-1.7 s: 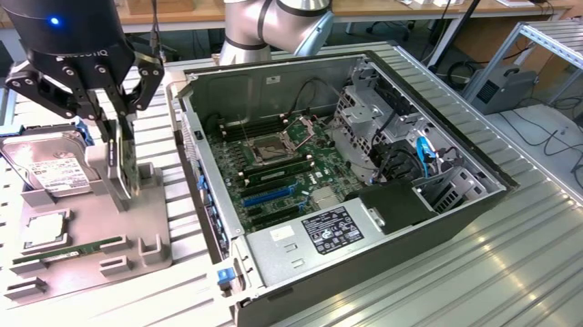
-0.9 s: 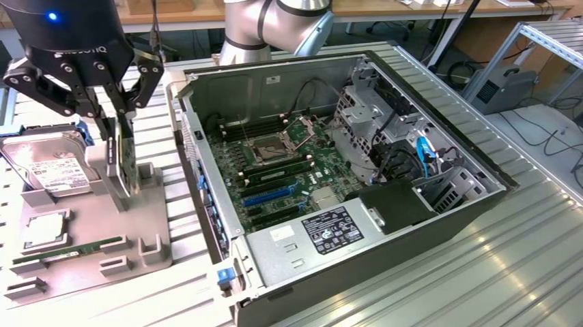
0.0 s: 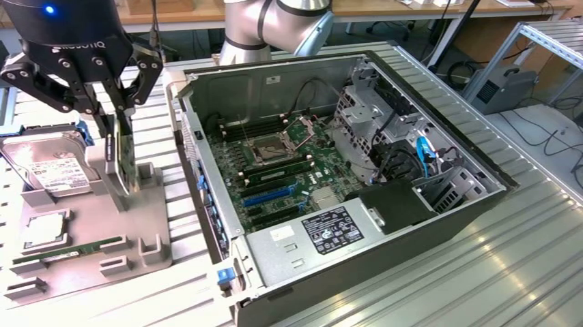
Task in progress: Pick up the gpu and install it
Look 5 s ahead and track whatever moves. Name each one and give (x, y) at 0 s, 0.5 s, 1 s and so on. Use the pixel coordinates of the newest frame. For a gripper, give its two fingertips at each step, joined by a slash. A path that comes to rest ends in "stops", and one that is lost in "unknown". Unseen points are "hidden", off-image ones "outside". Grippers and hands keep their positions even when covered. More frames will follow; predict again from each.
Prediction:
graphics card: (118, 148) (118, 147) (117, 146) (116, 144) (116, 142) (115, 141) (114, 140) (113, 139) stops
gripper: (126, 130)/(110, 132) (125, 128)/(109, 130) (125, 127)/(109, 129) (124, 125)/(108, 128) (124, 124)/(108, 126) (123, 122)/(107, 124) (123, 120)/(106, 122) (122, 119)/(105, 121) stops

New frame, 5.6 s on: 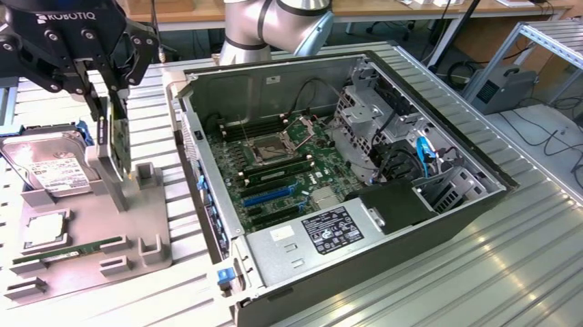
graphics card: (111, 134) (111, 133) (111, 132) (112, 131) (115, 131) (120, 130) (125, 129) (129, 128) (134, 127) (137, 127) (140, 126)
gripper: (120, 114)/(103, 116) (120, 113)/(103, 115) (120, 112)/(103, 114) (120, 112)/(103, 114) (124, 112)/(107, 114) (128, 111)/(111, 113) (131, 111)/(115, 113) (137, 110)/(120, 112) (141, 109)/(125, 111) (145, 109)/(128, 110) (147, 108)/(131, 110)

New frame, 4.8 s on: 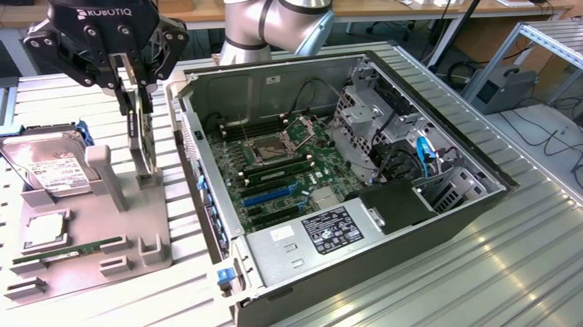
graphics card: (139, 126) (142, 126) (145, 125) (147, 124) (150, 123) (153, 123) (155, 122) (157, 122) (160, 121) (163, 120) (165, 120)
gripper: (146, 108)/(130, 110) (149, 108)/(133, 110) (152, 107)/(136, 109) (154, 107)/(138, 109) (157, 107)/(141, 109) (159, 106)/(143, 108) (161, 106)/(145, 108) (163, 106)/(148, 108) (166, 106)/(151, 107) (169, 105)/(153, 107) (172, 105)/(157, 106)

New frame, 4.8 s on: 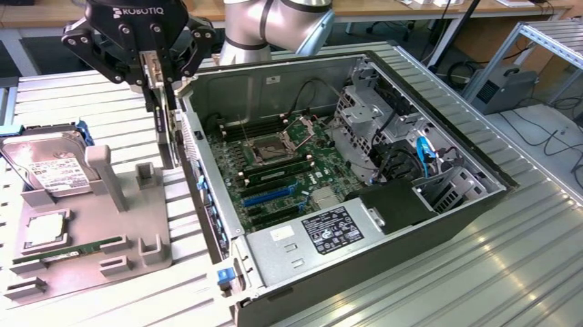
graphics card: (164, 120) (167, 119) (171, 118) (174, 117) (179, 116) (185, 115) (188, 115) (191, 114) (193, 114) stops
gripper: (171, 105)/(155, 107) (174, 104)/(159, 106) (177, 104)/(162, 106) (181, 103)/(166, 105) (187, 102)/(172, 104) (192, 102)/(177, 103) (195, 101)/(181, 103) (198, 101)/(183, 103) (199, 101)/(185, 103) stops

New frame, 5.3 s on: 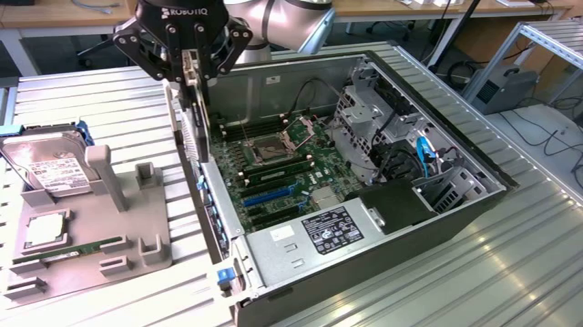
graphics card: (198, 114) (199, 114) (200, 114) (204, 115) (207, 116) (211, 117) (215, 119) (218, 121) (221, 123) (223, 124) (225, 126)
gripper: (203, 101)/(189, 103) (205, 102)/(191, 103) (207, 102)/(193, 103) (209, 102)/(195, 104) (211, 103)/(197, 105) (215, 104)/(201, 106) (218, 105)/(204, 107) (221, 107)/(207, 109) (223, 108)/(210, 110) (226, 110)/(213, 112) (227, 111)/(214, 113)

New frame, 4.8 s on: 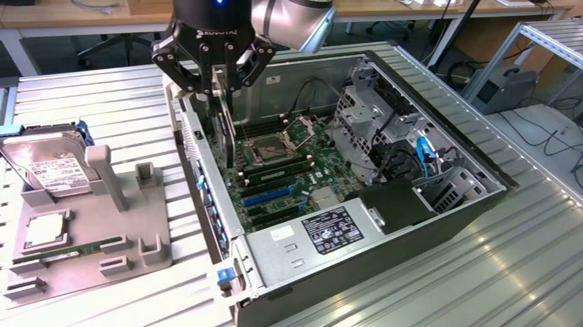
graphics card: (224, 125) (226, 127) (228, 129) (229, 131) (229, 133) (230, 135) (231, 137) (233, 139) (237, 140) (240, 142) (244, 144)
gripper: (227, 111)/(214, 112) (228, 112)/(215, 114) (229, 114)/(216, 116) (230, 115)/(217, 117) (231, 117)/(218, 119) (232, 119)/(220, 121) (233, 121)/(221, 123) (234, 123)/(222, 125) (235, 125)/(223, 127) (238, 127)/(226, 129) (243, 128)/(232, 130)

